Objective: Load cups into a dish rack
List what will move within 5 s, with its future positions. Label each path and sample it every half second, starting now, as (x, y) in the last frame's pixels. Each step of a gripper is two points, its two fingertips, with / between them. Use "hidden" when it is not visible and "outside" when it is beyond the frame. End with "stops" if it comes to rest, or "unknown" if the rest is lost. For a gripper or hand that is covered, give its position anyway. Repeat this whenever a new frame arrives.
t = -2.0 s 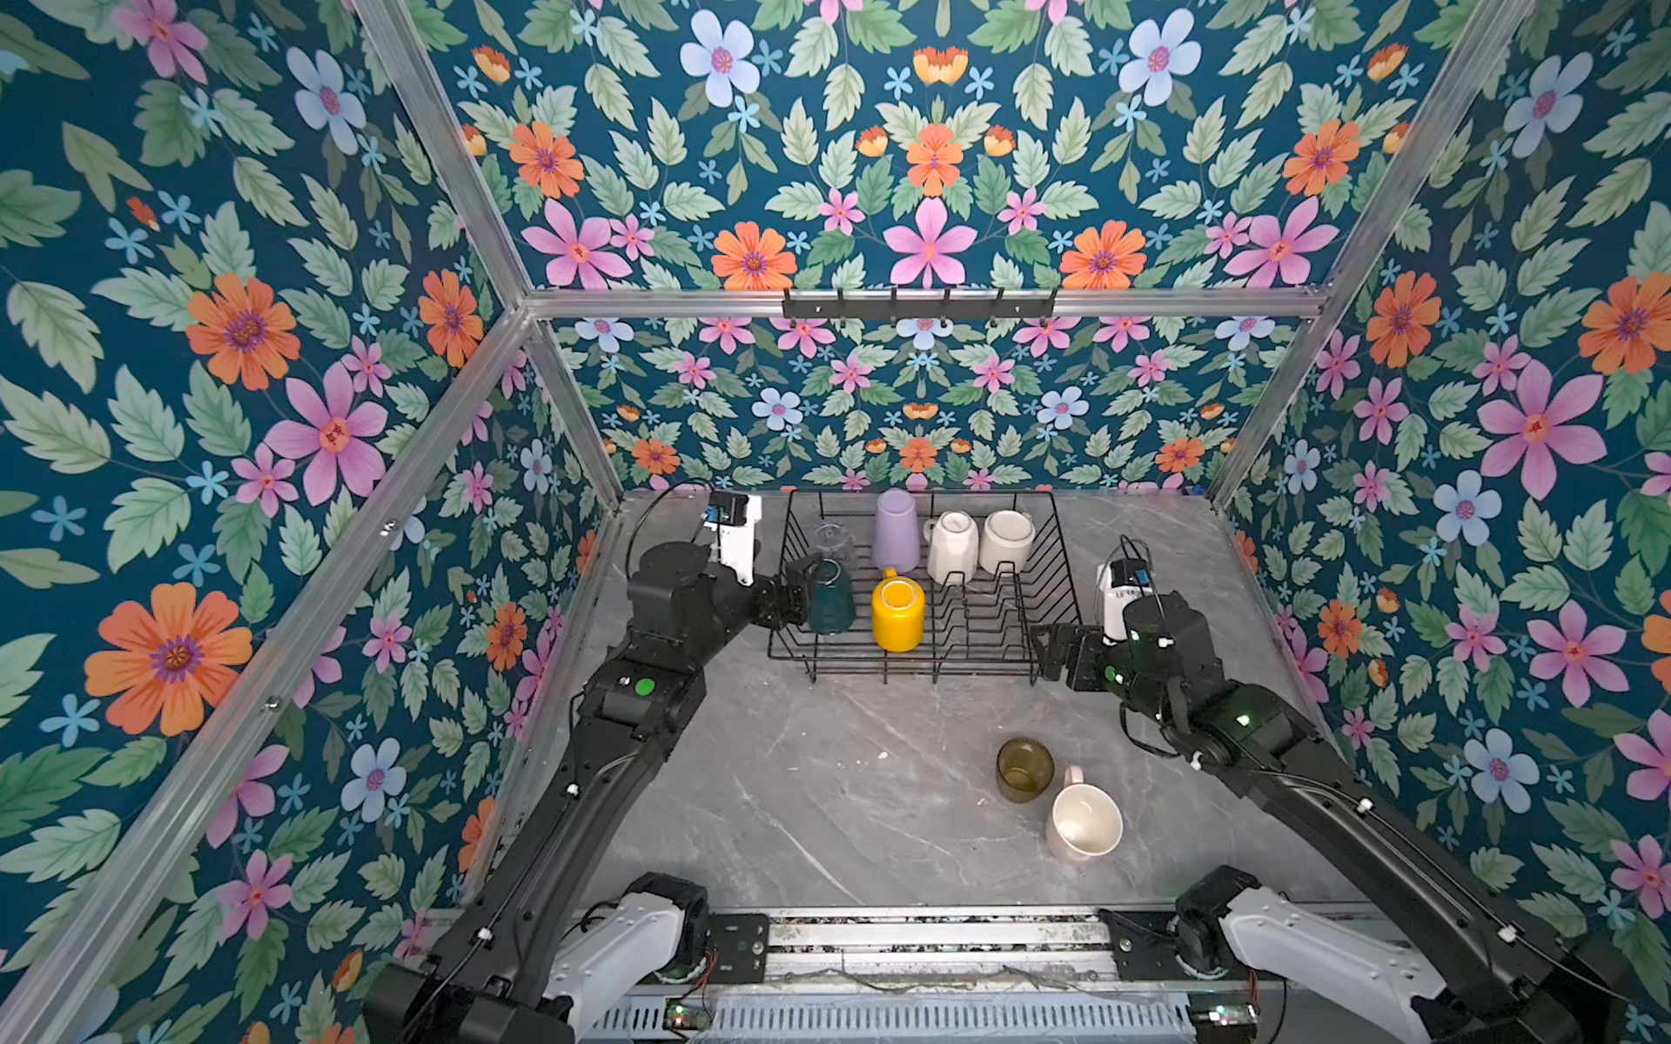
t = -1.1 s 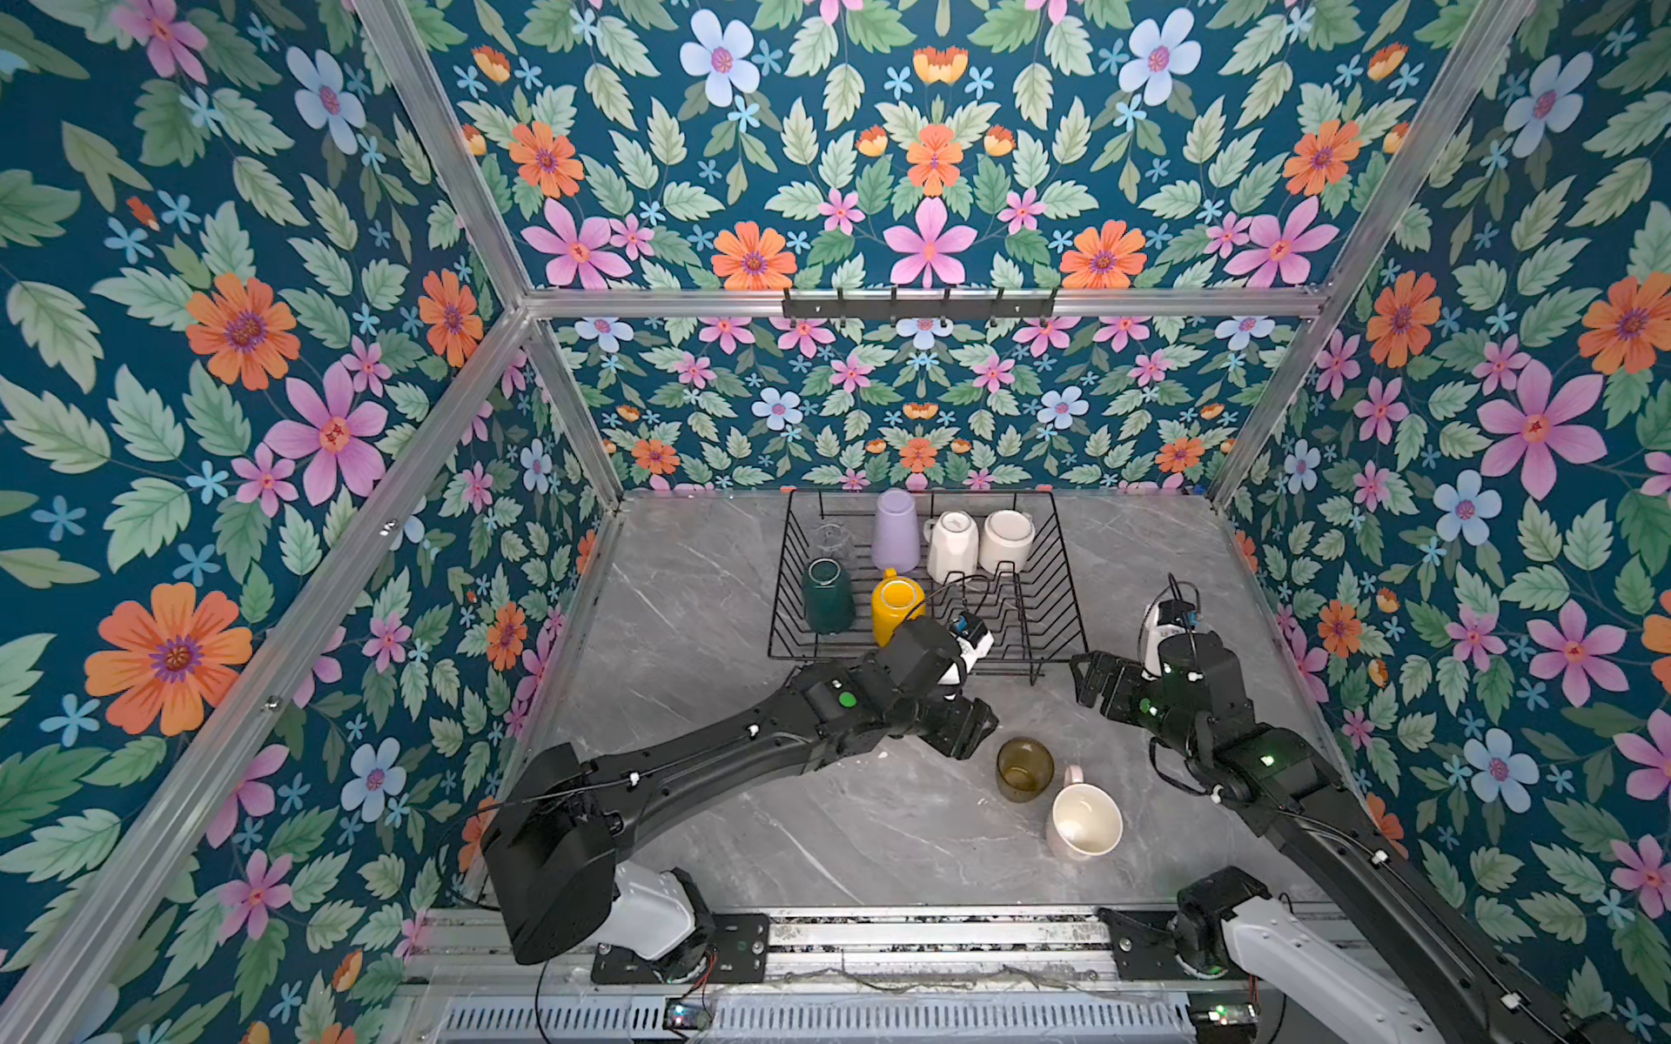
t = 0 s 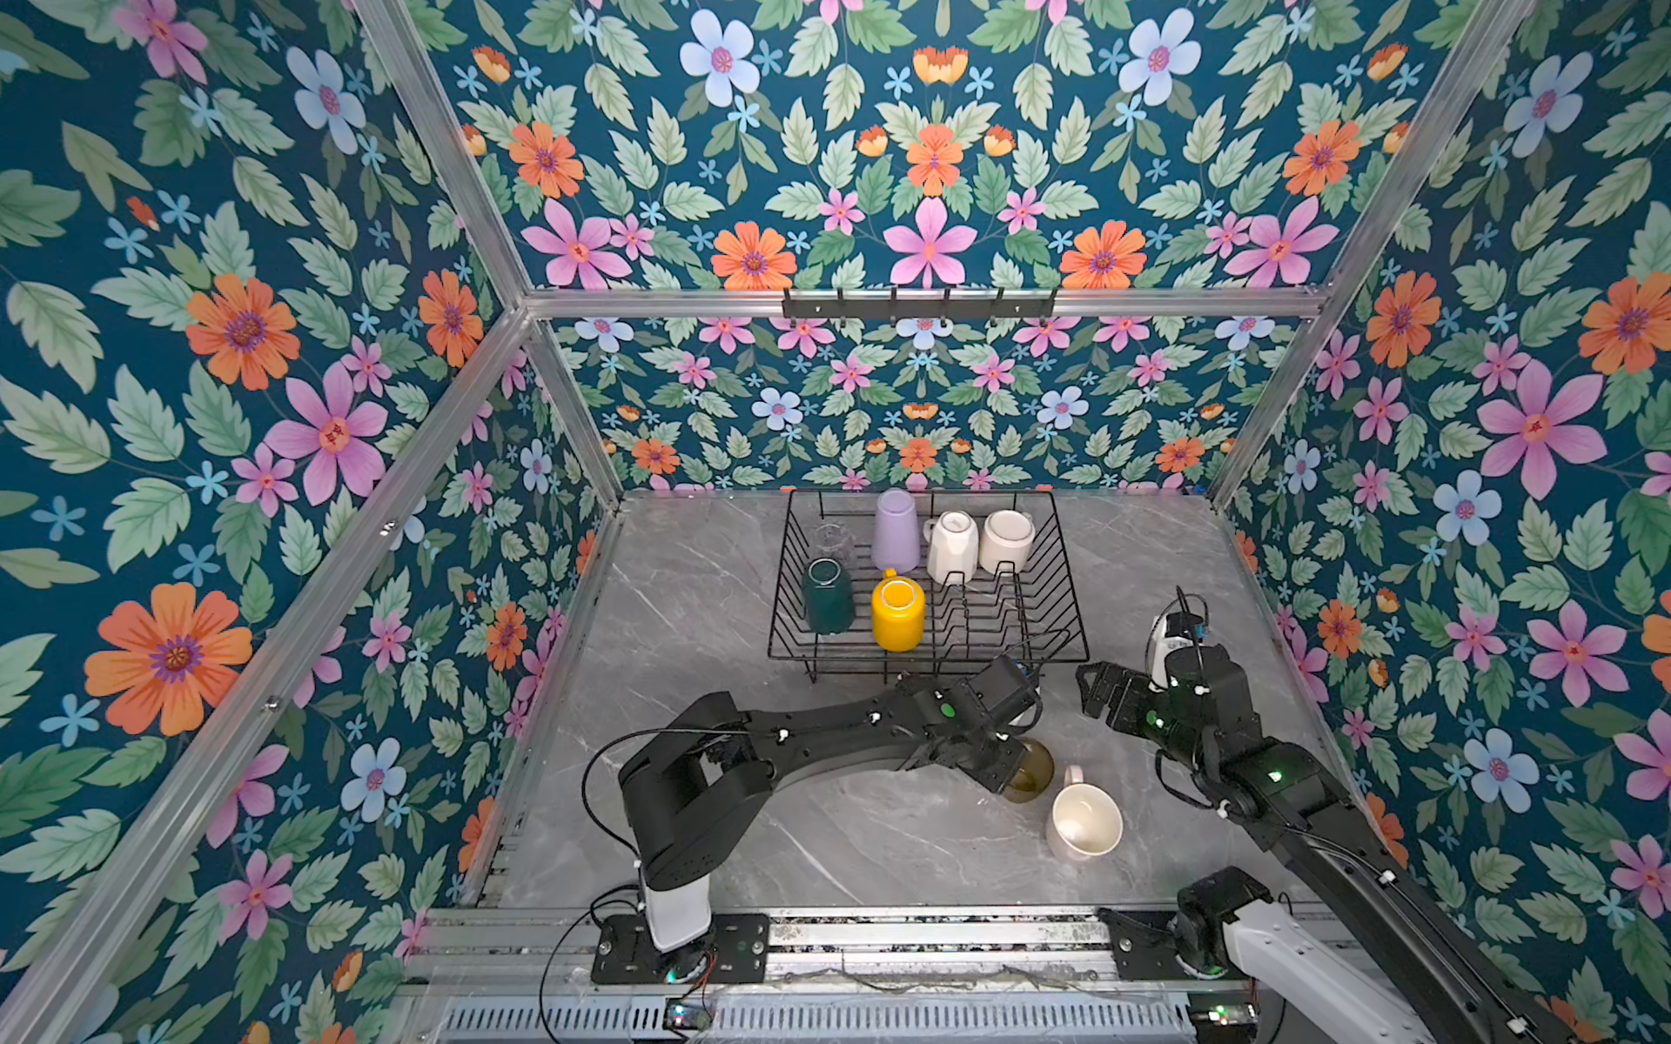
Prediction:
olive green glass cup: (1023, 770) (1016, 778) (969, 754) (919, 671) stops
robot's left gripper: (989, 755)/(1014, 774) (999, 768)/(999, 768) (952, 741)/(955, 743) (897, 657)/(899, 658) (906, 649)/(907, 650) stops
robot's right gripper: (1078, 672)/(1138, 690) (1077, 674)/(1138, 692) (1070, 672)/(1129, 688) (1024, 651)/(1062, 656) (986, 647)/(1007, 643) (963, 652)/(971, 641) (936, 664)/(942, 652) (924, 665)/(929, 654) stops

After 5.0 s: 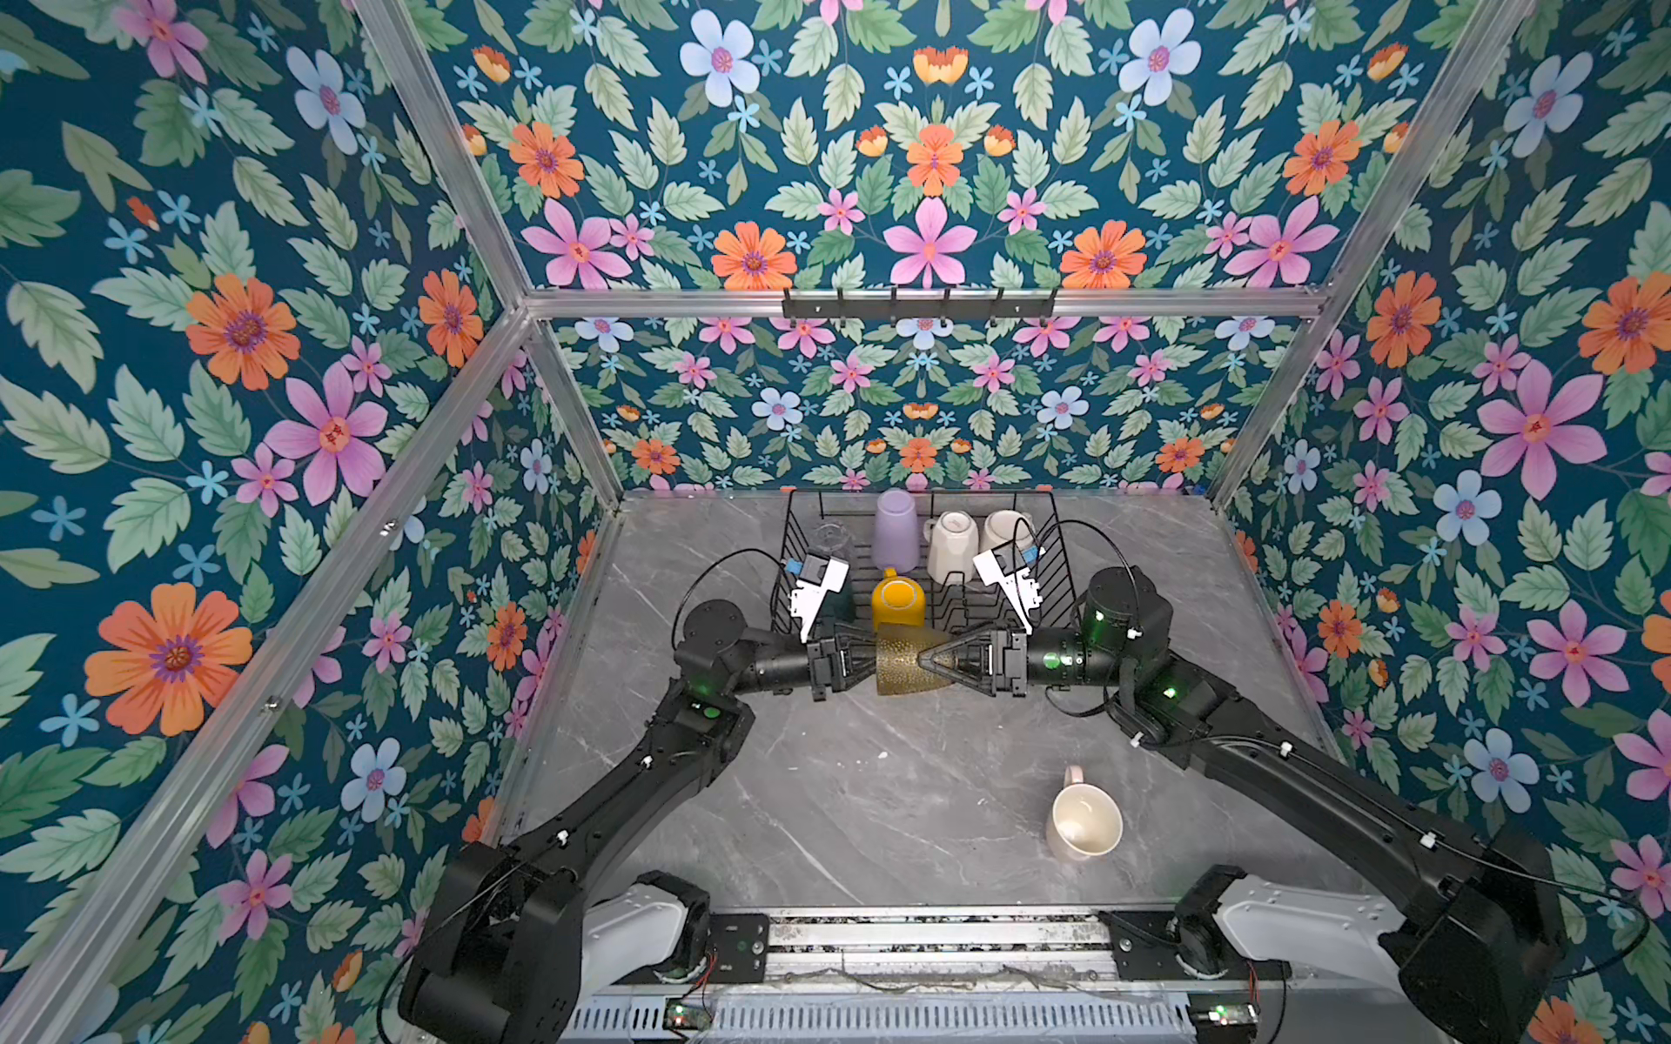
olive green glass cup: (916, 660) (941, 655) (966, 650) (992, 627) (999, 602) (978, 582) (966, 580) (959, 588) (958, 598) stops
robot's left gripper: (902, 643)/(903, 644) (897, 631)/(901, 639) (868, 608)/(892, 630) (753, 559)/(820, 568) (726, 554)/(799, 564) stops
robot's right gripper: (922, 655)/(927, 648) (936, 654)/(946, 648) (970, 649)/(985, 640) (1009, 633)/(1042, 626) (997, 594)/(1037, 586) (972, 577)/(1009, 567) (958, 580)/(994, 569) (948, 586)/(983, 574) (946, 600)/(979, 588) (942, 600)/(988, 585) (984, 615)/(1040, 608)

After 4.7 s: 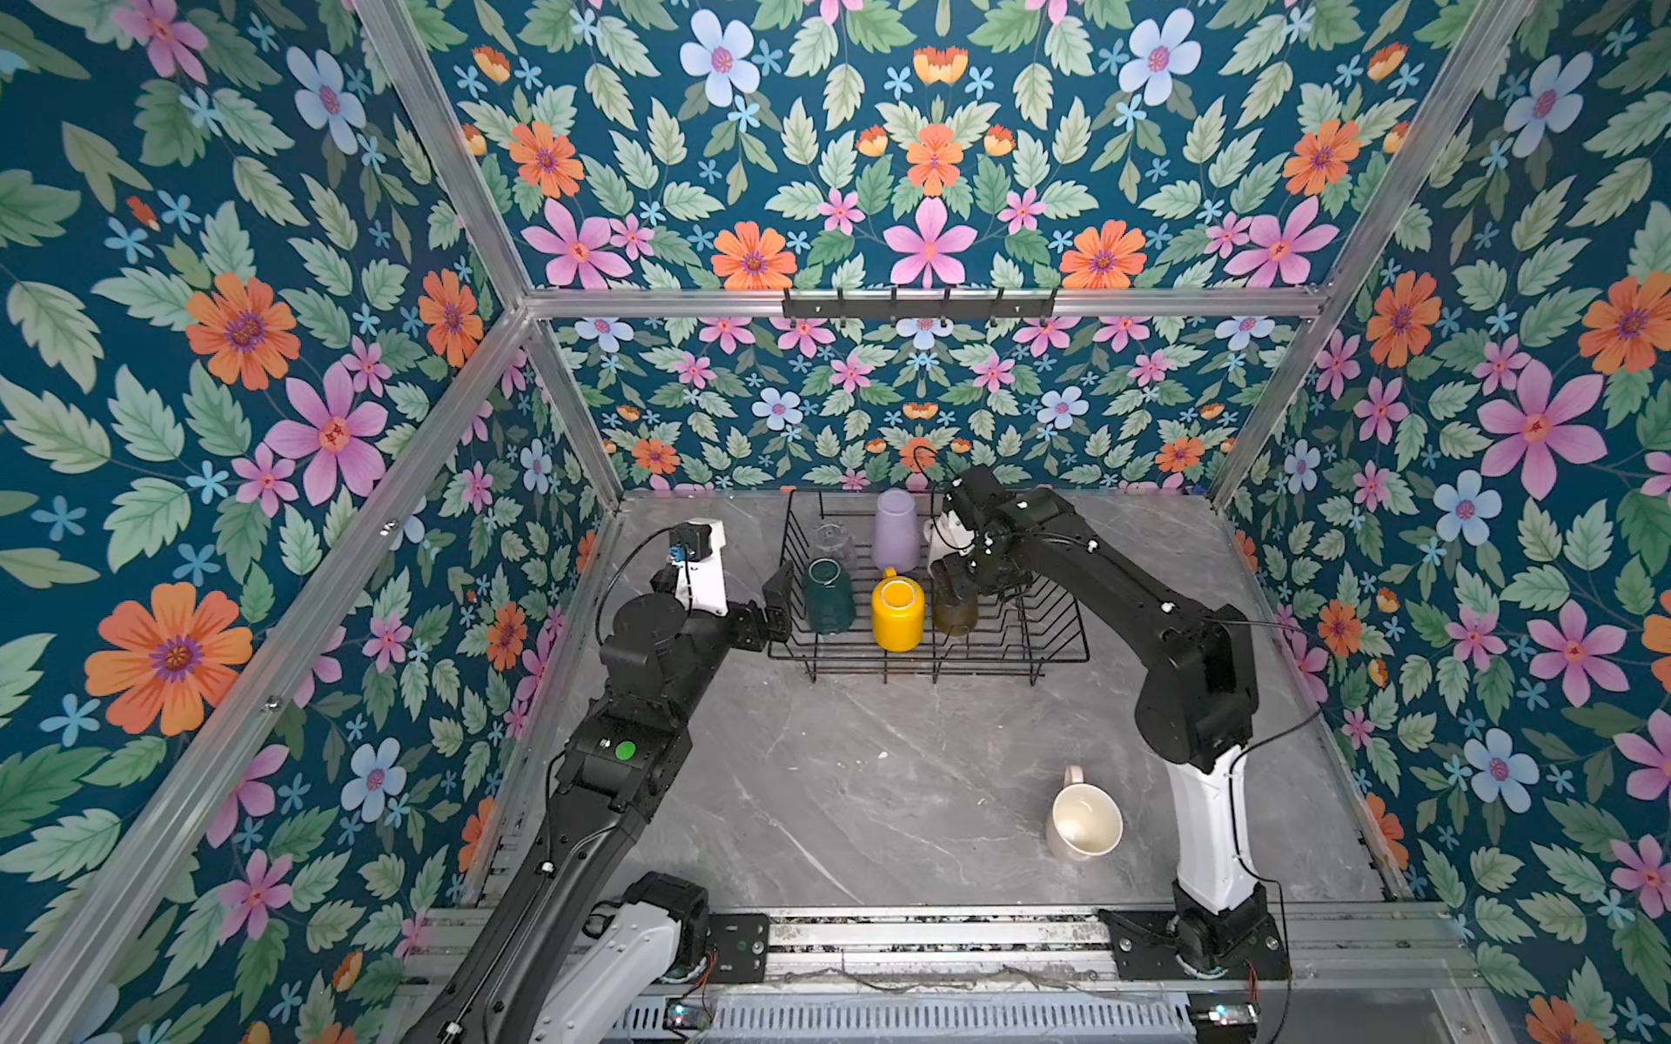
pale pink mug: (1083, 820) (1083, 820) (1083, 820) (1083, 820) (1083, 820) (1083, 820) (1083, 820) (1082, 820) (1074, 821) (1058, 807) (1000, 755)
robot's left gripper: (717, 555)/(791, 565) (726, 555)/(798, 567) (772, 562)/(833, 574) (925, 653)/(974, 681) (1004, 727)/(1047, 761) (1035, 768)/(1074, 806) (1038, 782)/(1076, 818) (1042, 787)/(1073, 815) (1053, 801)/(1062, 808) (1042, 802)/(1047, 805) (978, 743)/(981, 747)
robot's right gripper: (945, 596)/(993, 581) (1010, 630)/(1072, 630) (1070, 644)/(1132, 664) (1082, 651)/(1143, 674) (1086, 655)/(1145, 679) (1093, 664)/(1153, 689) (1102, 676)/(1161, 702) stops

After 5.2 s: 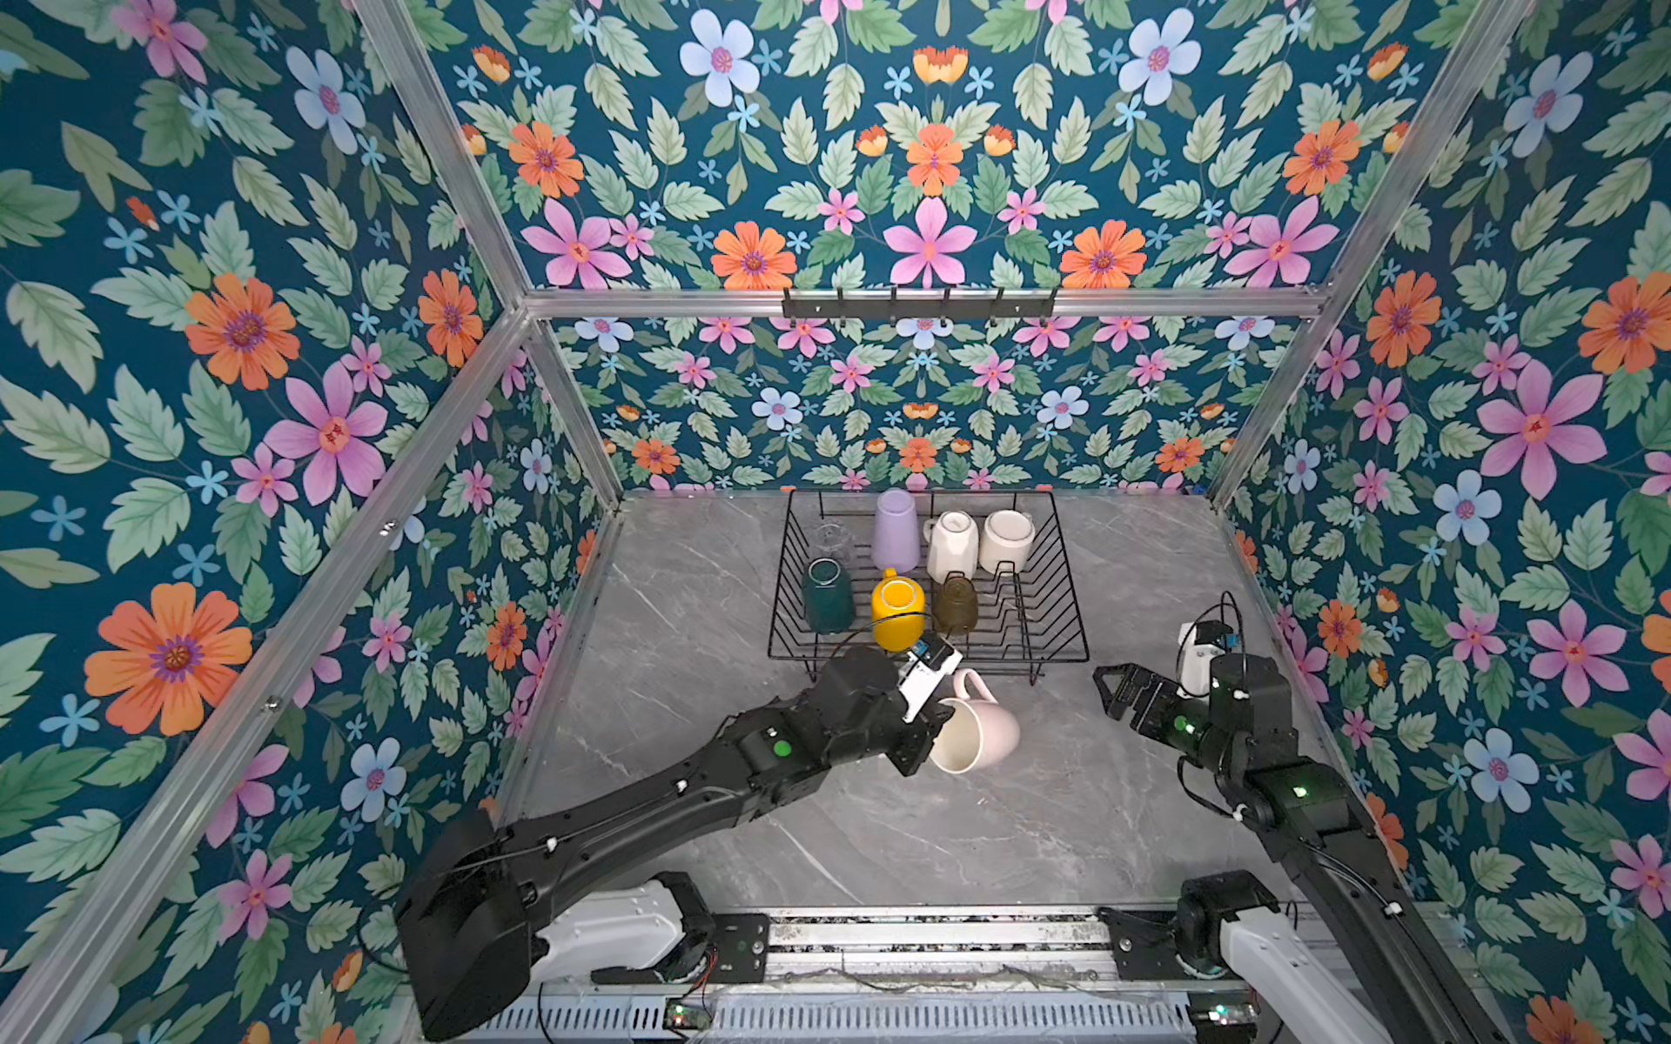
pale pink mug: (974, 731) (958, 660) (958, 666) (953, 663) (953, 663) (951, 661) (949, 660) (945, 659) (943, 658) (945, 655) (962, 652)
robot's left gripper: (948, 707)/(952, 711) (933, 640)/(935, 643) (935, 642)/(935, 645) (933, 638)/(933, 642) (931, 638)/(931, 641) (931, 638)/(931, 641) (930, 637)/(930, 640) (930, 638)/(930, 641) (929, 636)/(929, 639) (929, 634)/(929, 637) (926, 618)/(927, 638)
robot's right gripper: (1094, 673)/(1148, 697) (1054, 664)/(1083, 664) (1052, 649)/(1062, 636) (1007, 662)/(1012, 639) (975, 674)/(982, 650) (951, 676)/(961, 652) (932, 677)/(943, 654) (927, 675)/(934, 658) (927, 674)/(935, 655) (930, 671)/(939, 652) (934, 667)/(949, 651)

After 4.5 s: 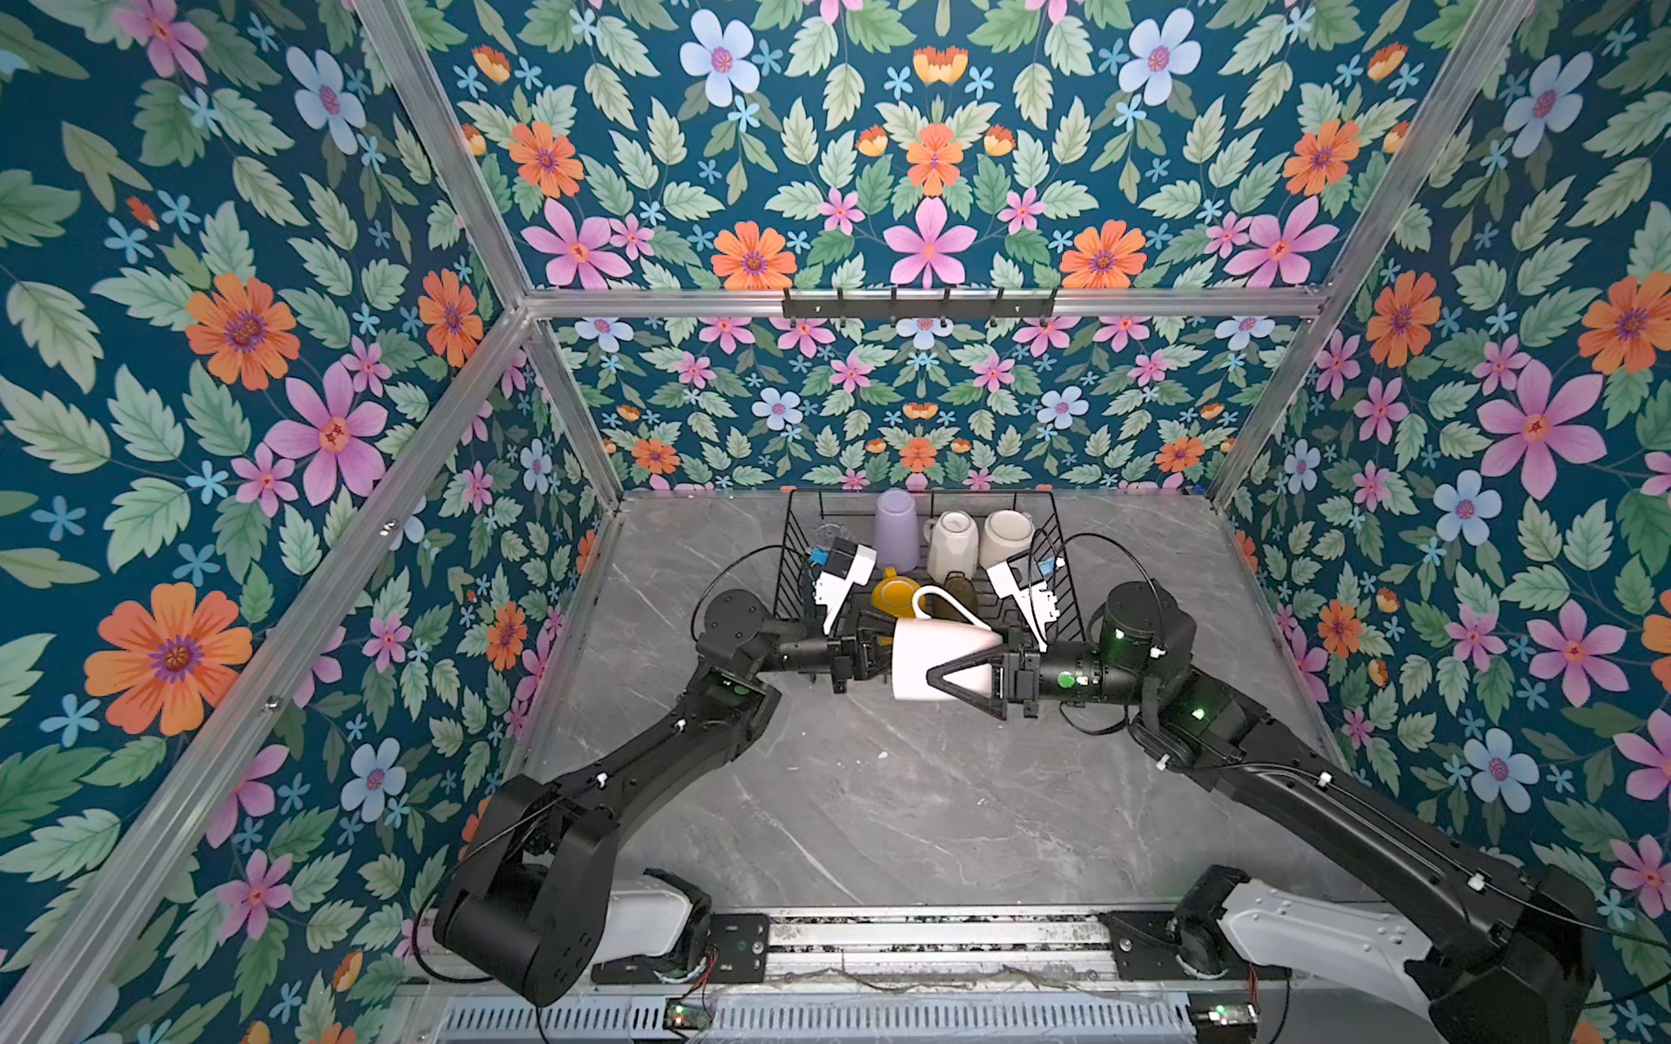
pale pink mug: (945, 655) (962, 652) (978, 648) (1023, 636) (1068, 621) (1055, 598) (1037, 582) (1031, 592) (1024, 608) stops
robot's left gripper: (929, 634)/(929, 637) (926, 618)/(927, 638) (921, 606)/(927, 642) (891, 583)/(922, 617) (762, 530)/(834, 544) (725, 549)/(803, 562) stops
robot's right gripper: (930, 671)/(939, 652) (934, 667)/(949, 651) (954, 666)/(971, 648) (1017, 651)/(1049, 640) (1042, 630)/(1091, 632) (1033, 598)/(1088, 599) (1018, 580)/(1070, 584) (1012, 591)/(1062, 599) (1004, 604)/(1052, 614) stops

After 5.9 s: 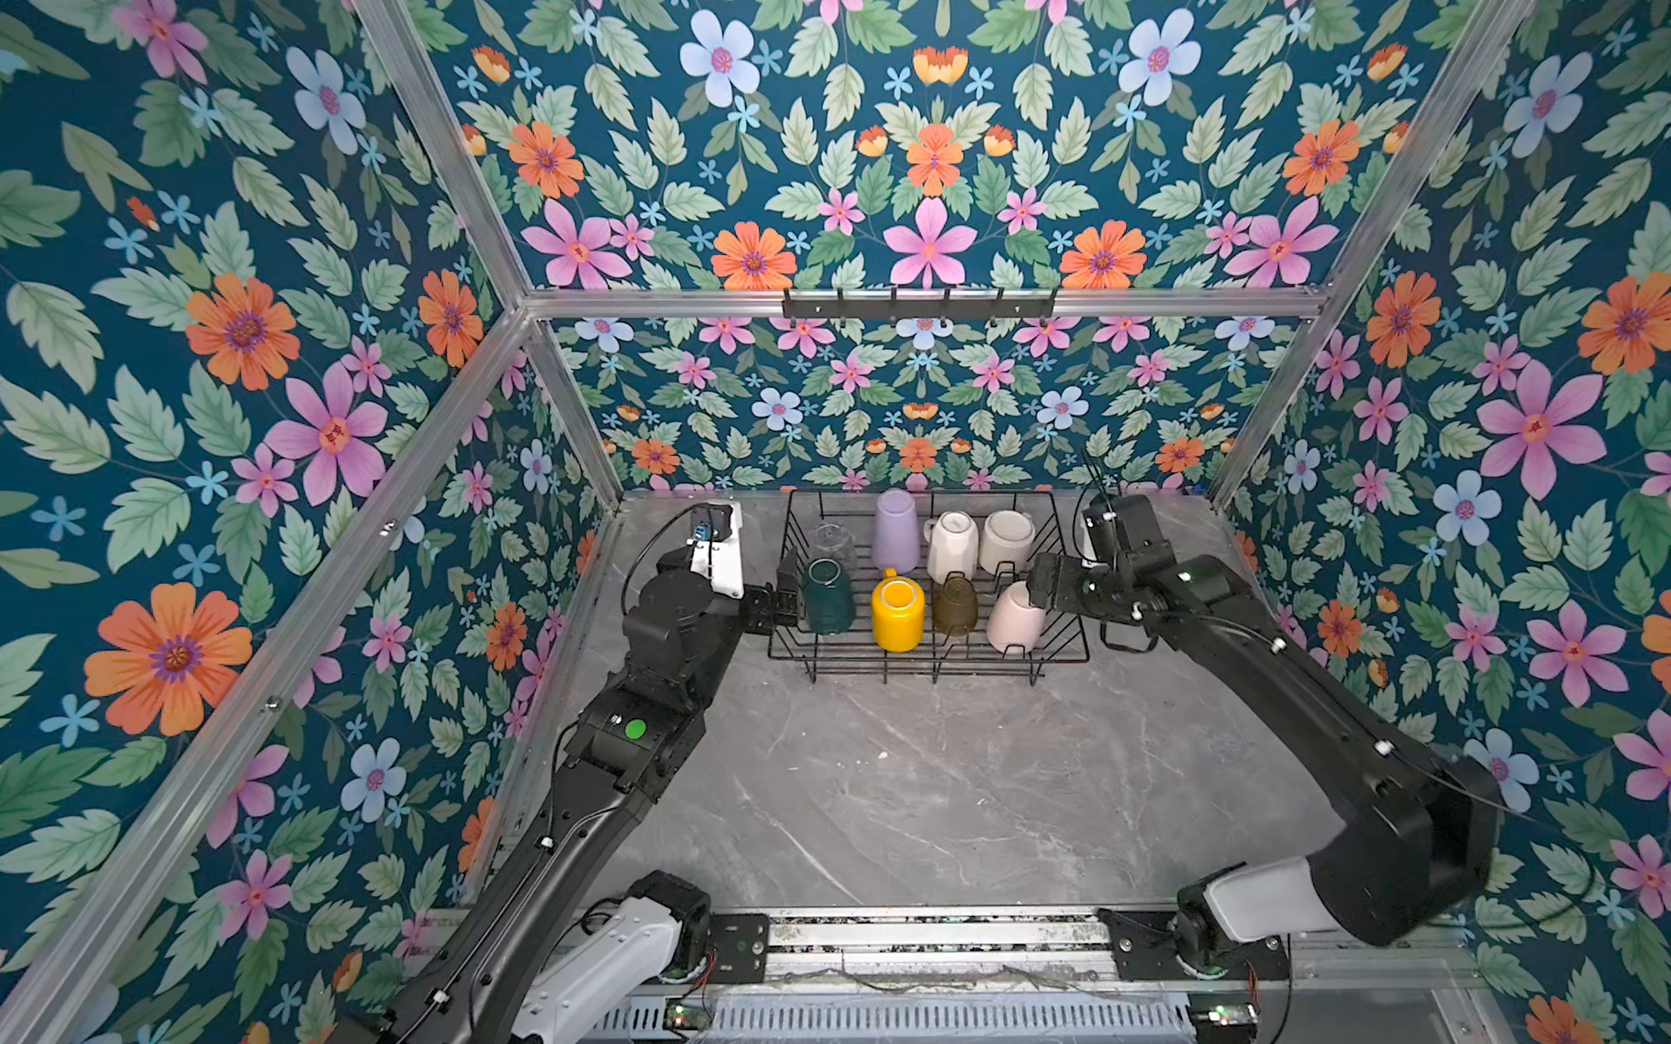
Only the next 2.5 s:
robot's left gripper: (715, 541)/(794, 551) (705, 590)/(777, 587) (636, 652)/(706, 633) (644, 658)/(711, 641) (641, 639)/(708, 623) (645, 641)/(710, 626)
robot's right gripper: (1031, 583)/(1096, 595) (1103, 626)/(1172, 640) (1114, 654)/(1183, 663) (1106, 646)/(1172, 649) stops

